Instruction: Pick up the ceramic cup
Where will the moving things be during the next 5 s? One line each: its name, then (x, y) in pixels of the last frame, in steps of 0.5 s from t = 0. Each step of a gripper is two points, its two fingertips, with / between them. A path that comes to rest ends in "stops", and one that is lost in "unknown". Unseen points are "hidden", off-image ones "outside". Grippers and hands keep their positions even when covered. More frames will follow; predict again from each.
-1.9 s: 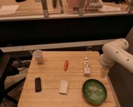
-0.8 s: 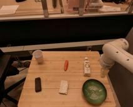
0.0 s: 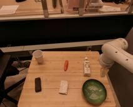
robot's right gripper: (103, 76)/(99, 61) (97, 72)/(92, 58) (90, 68)/(84, 54) (84, 65)/(77, 51) (78, 62)/(70, 49) (74, 60)/(65, 48) (70, 58)/(61, 47) (67, 57)/(57, 46) (64, 55)/(54, 45) (61, 54)/(51, 45) (59, 54)/(48, 44)

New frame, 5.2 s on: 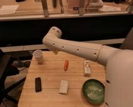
robot's right gripper: (57, 53)/(46, 45) (55, 54)/(43, 46) (53, 55)/(41, 47) (52, 55)/(40, 48) (50, 56)/(39, 49) (50, 57)/(38, 51) (50, 57)/(38, 52) (50, 59)/(38, 54) (50, 60)/(38, 55) (49, 61)/(38, 56) (49, 61)/(37, 57)

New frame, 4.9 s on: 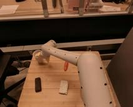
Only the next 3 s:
white cup: (38, 57) (41, 58) (40, 58) (39, 55) (40, 53) (41, 52) (41, 51)
robot's right gripper: (49, 61)/(37, 57) (48, 61)/(38, 58) (45, 60)/(42, 59) (44, 57)/(43, 57) (46, 55)/(45, 54) (46, 53)/(45, 53) (47, 52)/(46, 52)

